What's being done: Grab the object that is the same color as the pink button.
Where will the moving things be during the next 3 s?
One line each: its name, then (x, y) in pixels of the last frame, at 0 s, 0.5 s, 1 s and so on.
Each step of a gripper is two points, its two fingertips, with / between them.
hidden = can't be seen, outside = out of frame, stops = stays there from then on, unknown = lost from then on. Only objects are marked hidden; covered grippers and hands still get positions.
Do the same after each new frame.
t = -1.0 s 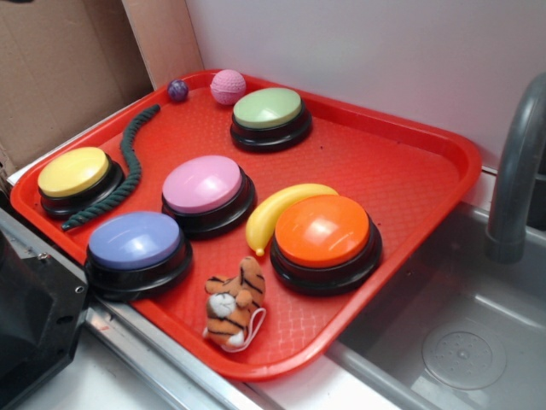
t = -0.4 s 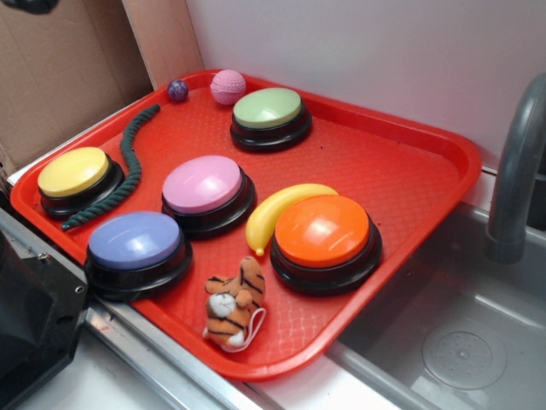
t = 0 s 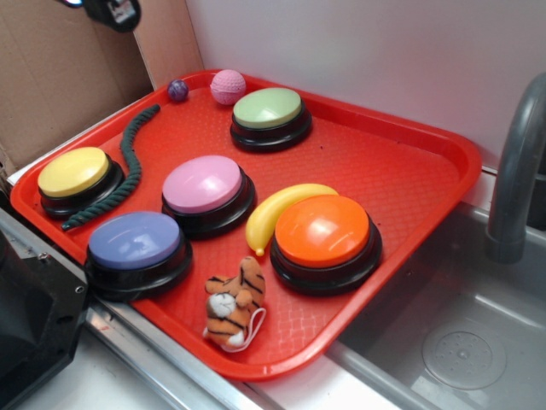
small purple ball: (177, 91) (177, 91) (177, 91) (186, 89) (194, 87) hidden hidden
robot's right gripper: (86, 9)/(127, 27) (143, 23)/(185, 39) (171, 59)/(210, 71) (197, 80)/(232, 90) (218, 83)/(243, 92) (224, 92)/(240, 97) (225, 90)/(239, 94)

